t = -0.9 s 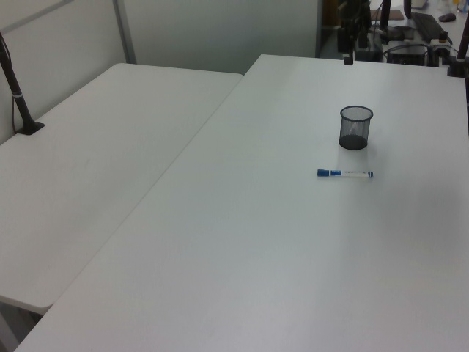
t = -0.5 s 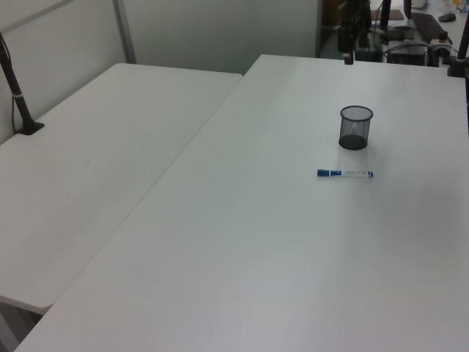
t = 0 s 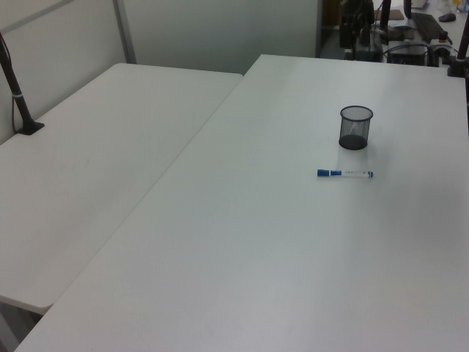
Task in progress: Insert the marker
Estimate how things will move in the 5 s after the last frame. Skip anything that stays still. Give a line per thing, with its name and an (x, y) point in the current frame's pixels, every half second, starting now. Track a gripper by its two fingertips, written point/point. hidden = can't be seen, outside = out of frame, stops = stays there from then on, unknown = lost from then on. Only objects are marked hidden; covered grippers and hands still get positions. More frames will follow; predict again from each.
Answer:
blue and white marker: (345, 174) (345, 174) (345, 174) (345, 174) (345, 174) (345, 174) (345, 174) (345, 174) (345, 174) (340, 163) (333, 133)
gripper: (366, 45)/(352, 60) (364, 39)/(349, 54) (362, 39)/(347, 55) (340, 54)/(325, 70) (334, 85)/(325, 100) (330, 116)/(328, 131) (329, 149)/(330, 163) (331, 165)/(332, 175) (327, 171)/(327, 178) (326, 172)/(327, 175) (312, 128)/(312, 131)

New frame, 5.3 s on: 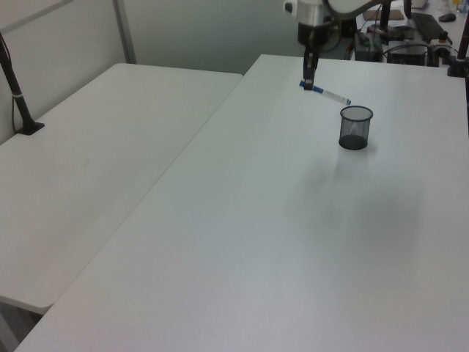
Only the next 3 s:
blue and white marker: (325, 93) (328, 93) (337, 101) (352, 109) (353, 119) stops
gripper: (309, 87)/(308, 91) (315, 82)/(314, 86) (323, 97)/(322, 100) (341, 91)/(339, 94) (347, 93)/(341, 103) (348, 60)/(338, 73) (357, 50)/(351, 64)

